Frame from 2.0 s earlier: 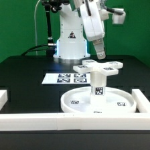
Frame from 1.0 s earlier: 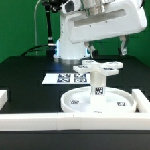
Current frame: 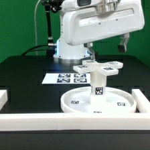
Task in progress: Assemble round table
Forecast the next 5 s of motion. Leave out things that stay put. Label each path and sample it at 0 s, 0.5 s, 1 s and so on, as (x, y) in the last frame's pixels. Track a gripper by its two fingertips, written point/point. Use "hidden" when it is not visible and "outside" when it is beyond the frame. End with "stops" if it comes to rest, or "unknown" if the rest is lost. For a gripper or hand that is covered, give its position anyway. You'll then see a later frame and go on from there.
gripper: (97, 59)/(120, 53) (100, 61)/(111, 54) (99, 64)/(102, 57) (98, 68)/(100, 61) (97, 69)/(99, 61) (91, 70)/(98, 62) (95, 70)/(103, 62) (94, 70)/(103, 63) (95, 70)/(101, 65) (94, 70)/(102, 65) (89, 69)/(105, 66)

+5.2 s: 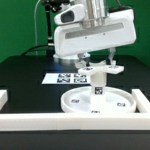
gripper: (90, 69)/(107, 66) (90, 68)/(107, 66) (91, 68)/(105, 67) (93, 67)/(103, 67) (99, 67)/(101, 68) (102, 66)/(98, 68) (104, 66)/(95, 68) (107, 64)/(94, 67) (111, 54)/(93, 58) (109, 57)/(99, 59) (100, 58)/(109, 57)

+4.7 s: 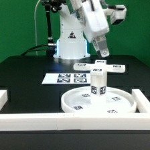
gripper: (103, 57)/(105, 56) (98, 59)/(111, 56) (96, 60)/(121, 54) (93, 60)/(119, 54) (92, 61)/(113, 55) (91, 64)/(110, 58) (92, 64)/(112, 58) (94, 63)/(112, 56) (88, 67)/(108, 60) (89, 70)/(109, 63) (92, 70)/(106, 65)

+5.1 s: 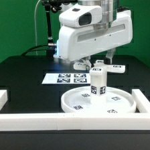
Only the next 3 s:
gripper: (93, 70)/(106, 65) (91, 69)/(107, 66) (91, 68)/(108, 66) (93, 67)/(108, 67) (95, 66)/(107, 67) (94, 65)/(109, 67) (93, 57)/(110, 57)

